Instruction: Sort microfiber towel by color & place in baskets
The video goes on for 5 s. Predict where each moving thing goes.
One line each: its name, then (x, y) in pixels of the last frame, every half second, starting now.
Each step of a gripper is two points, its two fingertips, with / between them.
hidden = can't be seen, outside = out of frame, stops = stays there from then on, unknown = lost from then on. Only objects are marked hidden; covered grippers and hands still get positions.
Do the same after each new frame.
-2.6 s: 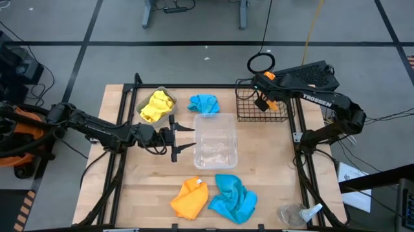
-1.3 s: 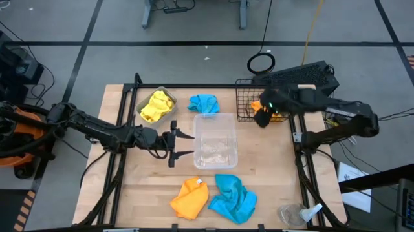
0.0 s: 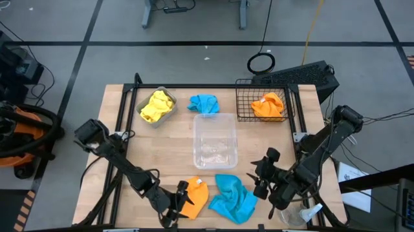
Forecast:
orange towel: (190, 198) (190, 198) (190, 198) (195, 197) (194, 196) (193, 195) (193, 192) (195, 186) (196, 182) (197, 180) (197, 179)
robot's left gripper: (194, 206)/(188, 218) (194, 204)/(190, 216) (195, 198)/(190, 212) (196, 196)/(191, 210) (196, 201)/(194, 208) (193, 202)/(192, 204) (190, 197)/(189, 199) (193, 193)/(192, 196) (195, 187)/(194, 190) (195, 186)/(194, 189) (197, 180)/(197, 183)
robot's right gripper: (247, 173)/(251, 163) (250, 182)/(253, 171) (248, 181)/(251, 170) (247, 182)/(250, 172) (247, 182)/(250, 172) (242, 187)/(244, 176) (222, 196)/(224, 182) (205, 201)/(207, 182) (207, 201)/(211, 181) (200, 194)/(203, 175) (198, 199)/(199, 178)

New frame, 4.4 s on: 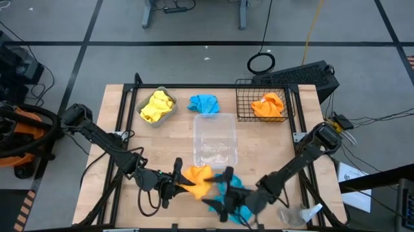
orange towel: (197, 181) (197, 179) (197, 180) (204, 169) (224, 138) (243, 108) (254, 93) (253, 100) (253, 107) stops
robot's left gripper: (195, 187)/(194, 189) (197, 180)/(196, 183) (198, 180)/(198, 183) (199, 183)/(197, 190) (194, 165)/(195, 183) (194, 157)/(196, 174) (204, 154)/(203, 171) (204, 154)/(203, 171) (204, 155)/(203, 172) (204, 155)/(203, 172) (204, 117)/(208, 132)
robot's right gripper: (202, 199)/(204, 180) (198, 199)/(200, 179) (195, 192)/(197, 177) (196, 185)/(196, 184) (214, 165)/(214, 163) (245, 111)/(246, 110) (257, 93)/(258, 92) (255, 95)/(258, 93) (251, 103)/(260, 97) (251, 102)/(262, 94) (248, 120)/(257, 110)

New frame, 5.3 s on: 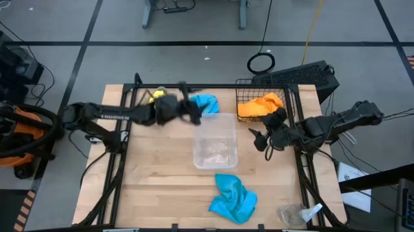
small blue towel: (204, 104) (204, 104) (204, 104) (204, 104) (204, 104) (205, 104) (206, 100) (207, 97) (215, 119) (218, 136) (219, 145)
robot's left gripper: (205, 90)/(210, 104) (178, 71)/(188, 80) (188, 77)/(192, 86) (192, 87)/(195, 97) (196, 94)/(198, 106) (199, 102)/(199, 109) (199, 100)/(199, 101) (197, 95)/(198, 95) (207, 117)/(206, 118) (209, 134)/(209, 135) (212, 149)/(212, 150)
robot's right gripper: (249, 128)/(257, 117) (246, 139)/(253, 126) (243, 143)/(250, 130) (243, 143)/(250, 130) (243, 142)/(250, 129) (243, 142)/(250, 129) (243, 142)/(250, 129) (242, 143)/(249, 130) (228, 147)/(234, 131) (216, 151)/(223, 134) (217, 149)/(224, 133)

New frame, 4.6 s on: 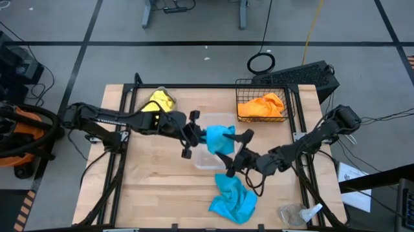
small blue towel: (219, 139) (219, 146) (217, 146) (216, 145) (213, 138) (212, 134) (216, 136) (217, 139) stops
robot's left gripper: (210, 137)/(210, 139) (212, 149)/(212, 151) (213, 149)/(212, 153) (213, 136)/(210, 152) (204, 126)/(204, 143) (199, 128)/(199, 145) (199, 129)/(199, 146) (199, 130)/(198, 147) (200, 134)/(198, 151) (204, 141)/(201, 158) (206, 153)/(202, 170)
robot's right gripper: (216, 151)/(223, 134) (217, 149)/(223, 134) (218, 147)/(218, 146) (218, 146)/(218, 146) (219, 140)/(219, 139) (217, 134)/(217, 133) (218, 137)/(221, 129) (219, 131)/(226, 119) (237, 181)/(239, 164) (239, 206)/(241, 190) (233, 209)/(235, 195)

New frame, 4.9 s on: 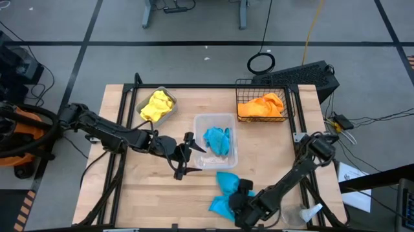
large blue towel: (232, 198) (231, 198) (229, 193) (223, 180) (217, 172) (208, 155) (210, 153) (214, 138) (216, 144) (213, 147) (214, 147)
robot's left gripper: (206, 152)/(202, 169) (206, 155)/(201, 172) (207, 167)/(200, 185) (211, 172)/(205, 192) (211, 175)/(210, 196) (210, 154)/(215, 172) (210, 155)/(212, 159) (213, 143)/(213, 144) (210, 150)/(210, 150) (212, 149)/(212, 156) (210, 149)/(210, 160)
robot's right gripper: (232, 209)/(234, 194) (236, 202)/(236, 200) (231, 194)/(231, 194) (224, 179)/(224, 178) (214, 168)/(215, 166) (206, 151)/(209, 147) (207, 156)/(210, 147) (222, 158)/(226, 145) (232, 171)/(235, 159) (222, 170)/(225, 159) (213, 151)/(214, 151)

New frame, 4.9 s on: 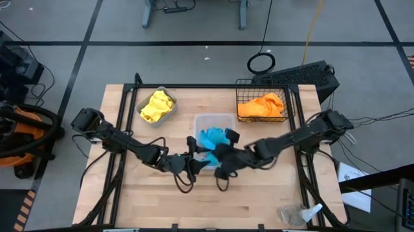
robot's left gripper: (211, 150)/(211, 161) (204, 150)/(204, 162) (205, 151)/(205, 163) (206, 157)/(205, 169) (202, 156)/(202, 169) (191, 148)/(191, 153) (180, 153)/(180, 153) (174, 152)/(174, 153) stops
robot's right gripper: (212, 153)/(212, 152) (225, 156)/(225, 156) (223, 158)/(223, 158) (221, 150)/(221, 150) (221, 148)/(221, 148) (233, 159)/(233, 159) (245, 160)/(245, 160) (249, 155)/(249, 155) (254, 152)/(254, 152) (259, 154)/(259, 154) (264, 156)/(264, 156)

